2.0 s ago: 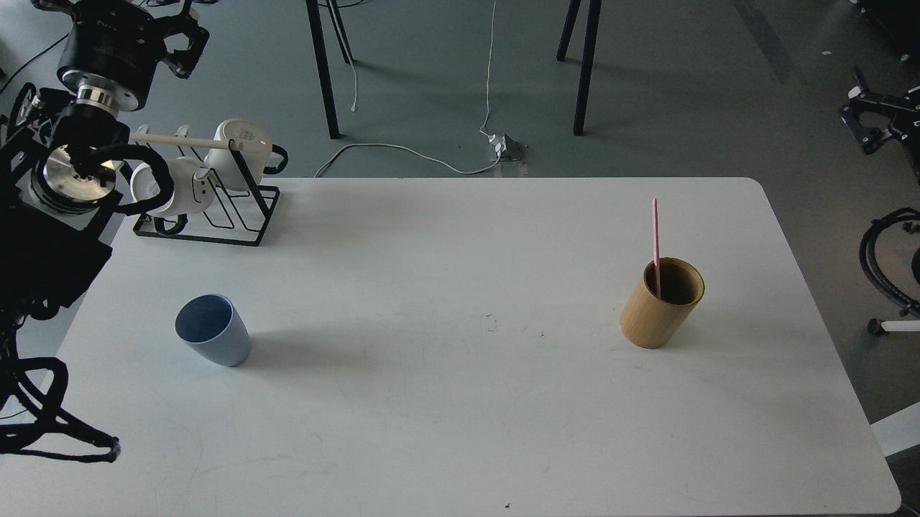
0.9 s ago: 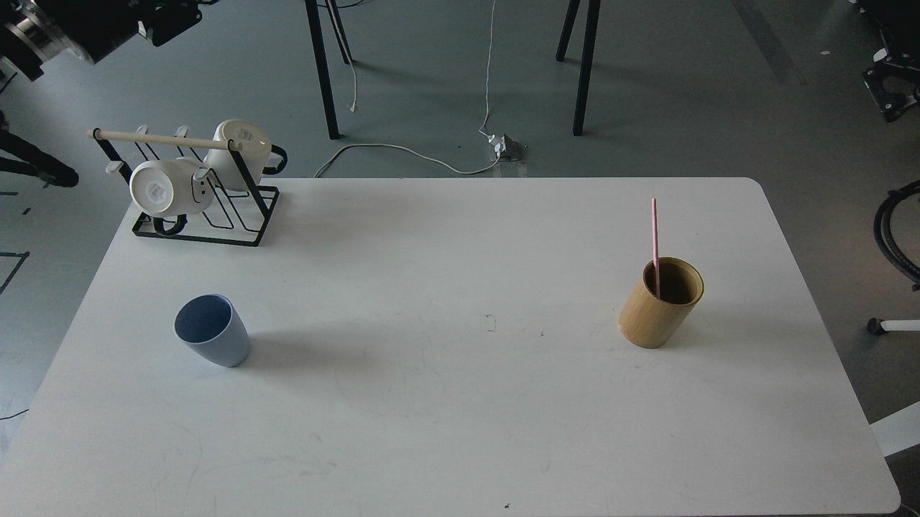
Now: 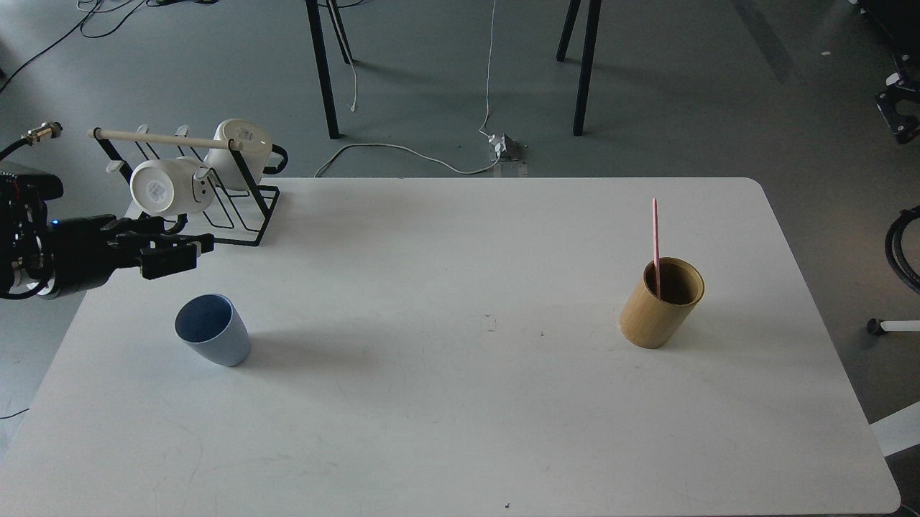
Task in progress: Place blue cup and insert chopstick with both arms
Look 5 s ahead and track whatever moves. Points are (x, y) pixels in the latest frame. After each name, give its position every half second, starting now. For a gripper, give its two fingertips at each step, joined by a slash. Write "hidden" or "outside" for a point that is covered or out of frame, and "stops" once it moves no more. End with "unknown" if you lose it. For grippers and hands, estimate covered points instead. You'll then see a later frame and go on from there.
blue cup: (213, 330) (213, 330) (213, 330) (269, 267) (457, 274) (483, 313) (483, 333) stops
robot's left gripper: (204, 235)/(159, 221) (198, 298)/(163, 279) (187, 305)/(185, 304) (233, 243)/(233, 242) (465, 227)/(465, 226) (472, 295)/(471, 293) (475, 305)/(471, 298) (529, 265)/(502, 237) outside/(430, 5) outside outside/(211, 12)
robot's right gripper: outside/(901, 53) outside/(911, 53) outside/(909, 58) outside outside outside outside outside outside/(908, 30) (781, 72)/(795, 117) (686, 227)/(721, 220)

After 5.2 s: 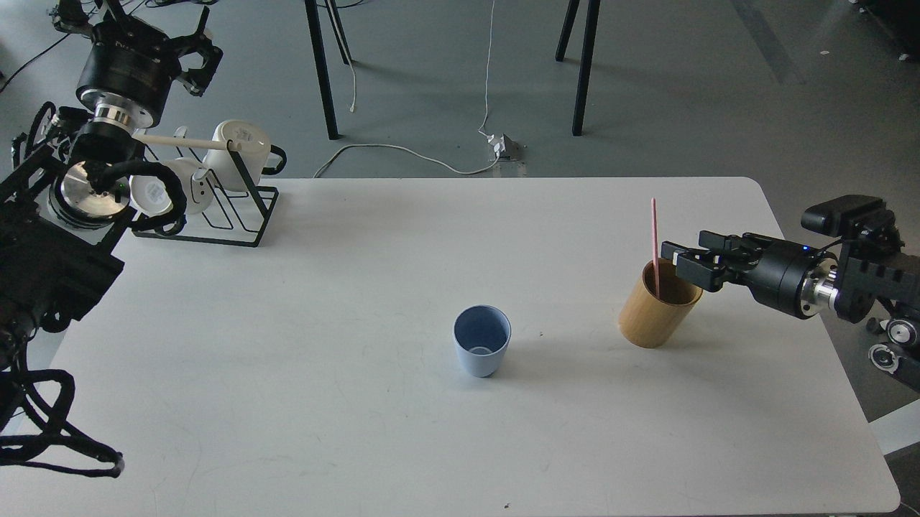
pink chopstick: (657, 264) (657, 264) (668, 248) (688, 219) (576, 153) (513, 200) (497, 258) (496, 280) (496, 295) stops
robot's left gripper: outside/(210, 14) outside/(203, 18) outside/(197, 14) outside/(184, 6) outside/(192, 13) outside/(191, 13) outside/(191, 14) outside/(191, 15) outside/(189, 14) outside/(193, 14) outside/(206, 30)
robot's right gripper: (666, 244)/(700, 233) (641, 245)/(659, 237) (646, 238)/(646, 238) (683, 189)/(683, 189) (582, 74)/(582, 74) (486, 193)/(486, 193) (488, 231)/(489, 230) (485, 247)/(492, 243) (489, 187)/(531, 171) outside/(672, 4) outside

